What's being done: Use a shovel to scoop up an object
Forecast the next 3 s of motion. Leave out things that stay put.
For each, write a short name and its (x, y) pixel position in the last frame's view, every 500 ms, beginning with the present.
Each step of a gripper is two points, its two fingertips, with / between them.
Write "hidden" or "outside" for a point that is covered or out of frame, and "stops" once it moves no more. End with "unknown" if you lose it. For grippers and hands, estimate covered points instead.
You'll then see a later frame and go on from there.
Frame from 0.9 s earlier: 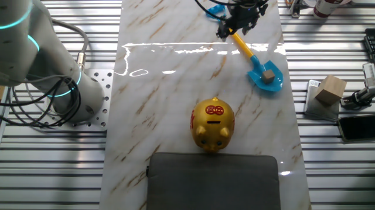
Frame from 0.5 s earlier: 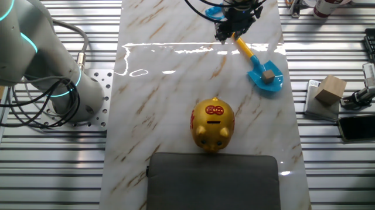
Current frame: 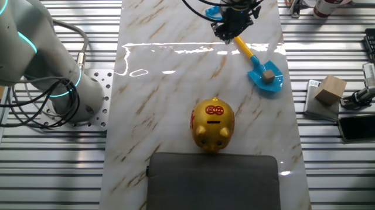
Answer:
gripper: (226, 42)/(228, 42) (228, 42)/(228, 42) (233, 45)/(233, 45) (254, 61)/(254, 61) (256, 71)/(256, 71) (256, 71)/(256, 71) (258, 81)/(258, 81)

